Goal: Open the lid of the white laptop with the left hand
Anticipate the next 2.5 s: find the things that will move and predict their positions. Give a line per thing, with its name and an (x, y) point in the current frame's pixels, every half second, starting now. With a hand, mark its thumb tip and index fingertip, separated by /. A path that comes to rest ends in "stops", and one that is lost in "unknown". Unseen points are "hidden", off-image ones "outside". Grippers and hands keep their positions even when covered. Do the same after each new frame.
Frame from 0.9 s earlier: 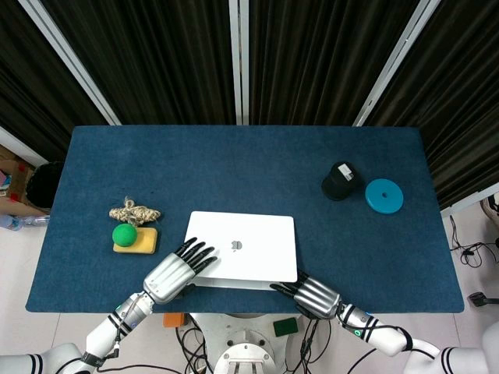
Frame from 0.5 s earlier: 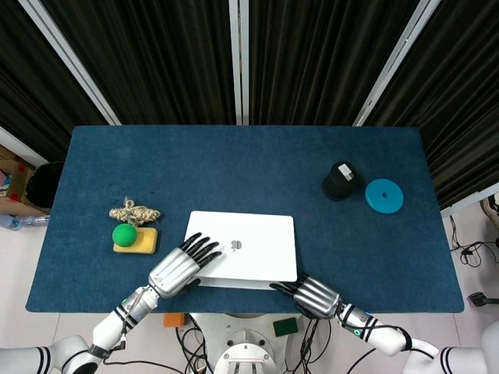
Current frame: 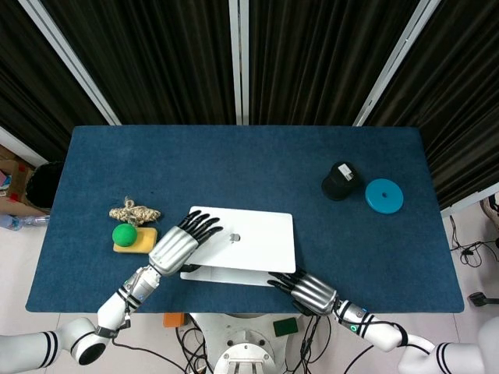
white laptop: (239, 246) (239, 241) (237, 234) (239, 218) (240, 210) (241, 213)
left robot hand: (200, 265)/(223, 228) (202, 233)/(221, 191) (209, 199)/(219, 158) (204, 170)/(204, 134) (195, 155)/(192, 122) (187, 163)/(191, 125)
right robot hand: (294, 302)/(267, 281) (290, 298)/(264, 278) (287, 295)/(263, 273) (286, 291)/(262, 269) (288, 289)/(264, 267) (298, 288)/(274, 261)

